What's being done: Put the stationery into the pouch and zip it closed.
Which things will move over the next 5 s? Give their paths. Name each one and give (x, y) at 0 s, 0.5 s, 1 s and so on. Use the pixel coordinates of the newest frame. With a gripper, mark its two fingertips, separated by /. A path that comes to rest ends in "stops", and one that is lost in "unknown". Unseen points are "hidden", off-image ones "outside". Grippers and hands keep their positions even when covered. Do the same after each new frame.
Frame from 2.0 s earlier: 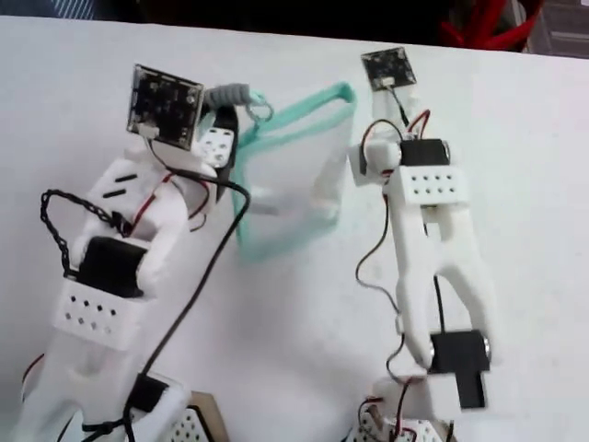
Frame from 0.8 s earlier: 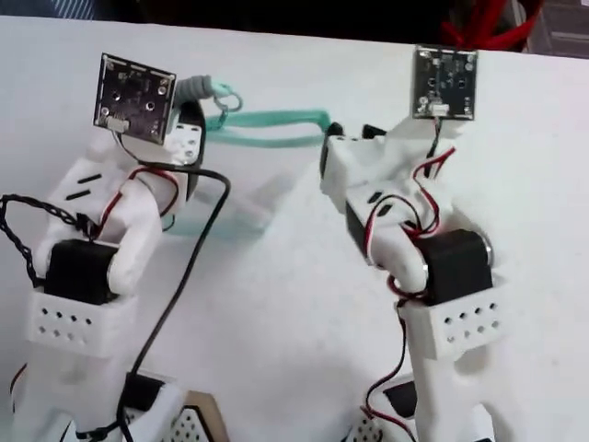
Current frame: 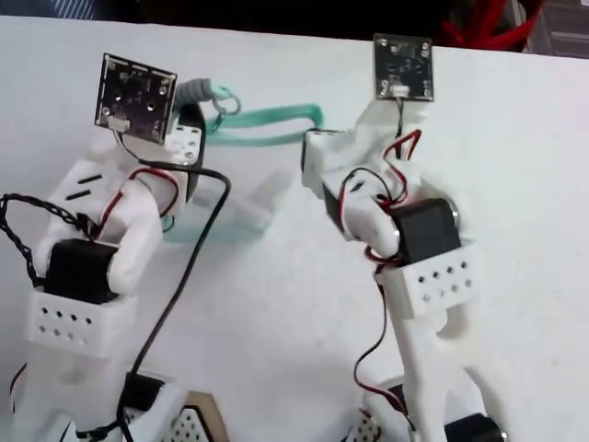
translucent teal zipper pouch: (245, 168) (245, 170) (245, 170) (239, 170) (235, 174) (233, 181) (231, 187) (226, 188) (222, 186) (217, 184) (212, 184)
left gripper: (180, 97)/(193, 102) (182, 104)/(195, 110) (182, 104)/(195, 110) (174, 103)/(187, 108) (182, 100)/(195, 107) (200, 96)/(213, 106) (217, 93)/(231, 104) (199, 93)/(212, 105) (171, 94)/(184, 105) (144, 95)/(156, 106) (133, 96)/(145, 108)
right gripper: (311, 130)/(325, 130) (310, 116)/(319, 115) (306, 114)/(316, 113) (291, 108)/(300, 106) (285, 106)/(294, 104) (286, 107)/(296, 105) (288, 108)/(297, 106) (277, 121)/(286, 116) (263, 136)/(272, 130) (249, 151)/(258, 143) (231, 156)/(239, 147)

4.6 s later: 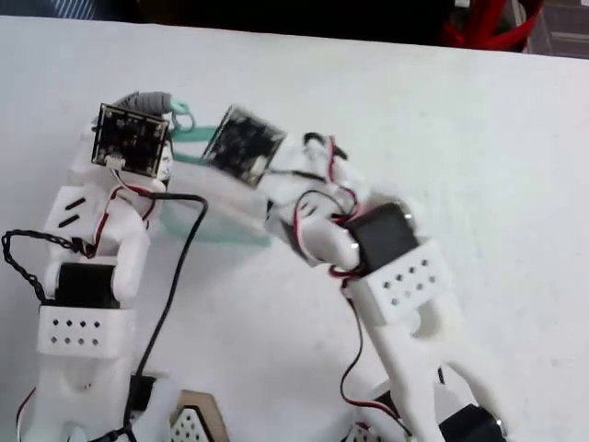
translucent teal zipper pouch: (216, 184) (211, 184) (200, 195) (176, 201) (160, 183) (170, 180) (185, 210) (173, 198) (179, 199) (199, 221) (182, 212)
left gripper: (138, 95)/(150, 106) (132, 96)/(144, 109) (129, 97)/(141, 111) (128, 115)/(140, 129) (139, 154)/(153, 165) (177, 181)/(189, 191) (183, 194)/(196, 201) (194, 213)/(206, 220) (200, 227)/(212, 237) (199, 230)/(211, 241) (212, 247)/(223, 255)
right gripper: (247, 154)/(255, 146) (228, 157)/(235, 148) (211, 179)/(219, 170) (204, 203)/(221, 190) (204, 193)/(233, 175) (198, 198)/(232, 181) (200, 197)/(226, 180) (201, 199)/(222, 184) (206, 204)/(227, 189) (210, 201)/(239, 185) (206, 201)/(226, 189)

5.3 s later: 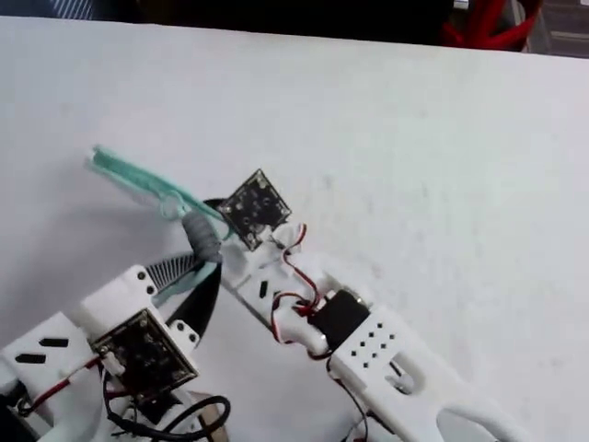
translucent teal zipper pouch: (166, 198) (175, 184) (179, 180) (178, 180) (175, 187) (178, 189) (181, 189) (191, 189) (216, 200) (258, 225) (284, 273)
left gripper: (211, 253)/(222, 262) (231, 268)/(242, 278) (186, 256)/(231, 303) (110, 219)/(166, 264) (91, 172)/(133, 222) (109, 169)/(135, 208) (132, 177)/(144, 201) (154, 180)/(156, 192) (170, 189)/(175, 201) (188, 220)/(210, 255) (206, 247)/(238, 299)
right gripper: (197, 210)/(205, 200) (210, 206)/(222, 194) (208, 206)/(222, 194) (205, 208)/(220, 195) (205, 208)/(218, 196) (207, 207)/(219, 195) (208, 206)/(220, 194) (214, 206)/(227, 192) (235, 207)/(251, 191) (273, 234)/(287, 217) (296, 286)/(305, 269)

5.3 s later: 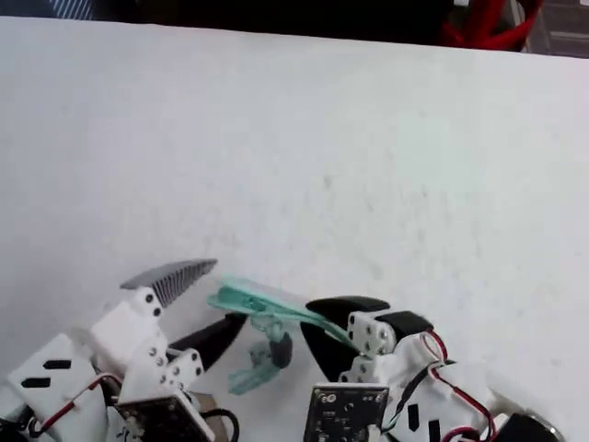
translucent teal zipper pouch: (287, 308) (295, 303) (294, 303) (283, 307) (279, 311) (275, 317) (273, 305) (263, 272) (240, 203) stops
left gripper: (217, 261)/(248, 314) (226, 271)/(236, 305) (233, 277)/(232, 296) (229, 280)/(233, 293) (218, 289)/(238, 318) (220, 293)/(252, 340) (235, 283)/(248, 323) (239, 261)/(242, 290) (219, 218)/(234, 237) (225, 221)/(239, 239) (225, 220)/(239, 238)
right gripper: (300, 321)/(306, 304) (306, 331)/(311, 311) (307, 328)/(315, 297) (302, 306)/(307, 268) (296, 306)/(292, 278) (293, 318)/(287, 288) (292, 300)/(290, 267) (289, 270)/(299, 232) (272, 210)/(303, 174) (257, 204)/(274, 183) (256, 199)/(271, 180)

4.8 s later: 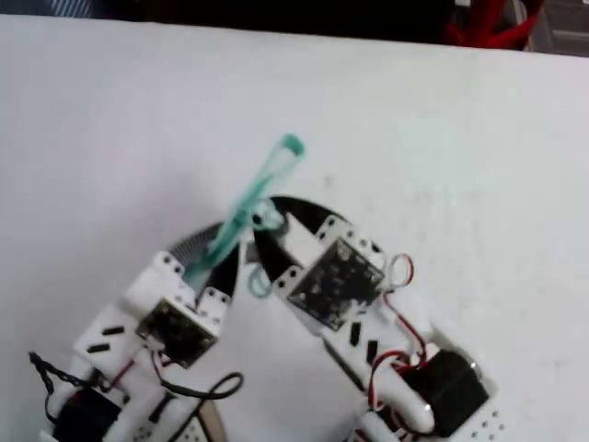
translucent teal zipper pouch: (246, 207) (237, 203) (238, 204) (242, 206) (247, 207) (248, 195) (230, 181) (189, 146) (238, 118) (272, 142) (286, 198)
left gripper: (226, 222)/(240, 240) (224, 217)/(237, 236) (227, 220)/(239, 241) (231, 227)/(242, 249) (236, 233)/(245, 257) (224, 221)/(237, 235) (206, 205)/(224, 213) (170, 159)/(188, 163) (240, 116)/(252, 127) (315, 114)/(323, 132) (337, 194)/(351, 232)
right gripper: (254, 218)/(270, 197) (259, 170)/(272, 156) (266, 135)/(278, 123) (274, 103)/(285, 93) (282, 72)/(292, 64) (314, 74)/(325, 66) (353, 103)/(379, 90) (359, 208)/(389, 187) (381, 210)/(401, 199) (405, 201)/(417, 196) (408, 210)/(419, 205)

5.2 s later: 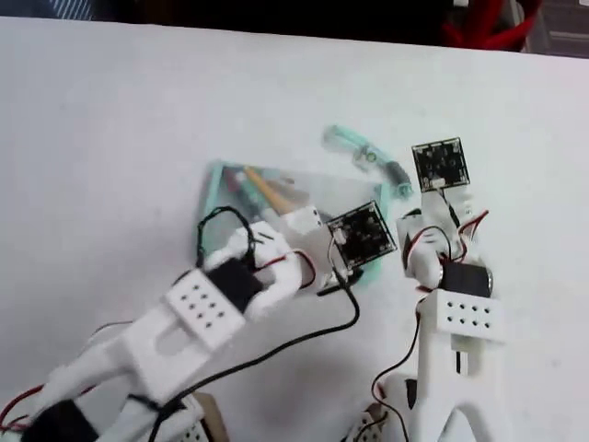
left gripper: (345, 226)/(363, 272) (246, 156)/(261, 180) (68, 180)/(75, 182) (28, 305)/(38, 304) (4, 418)/(12, 417) (73, 306)/(81, 306) (145, 241)/(153, 242) (167, 278)/(175, 280) (168, 295)/(178, 296) stops
right gripper: (409, 214)/(420, 209) (409, 215)/(420, 211) (394, 184)/(404, 182) (423, 248)/(432, 246) (470, 384)/(481, 380) (426, 300)/(436, 298) (377, 248)/(385, 246) (364, 288)/(373, 285) (363, 305)/(372, 302) stops

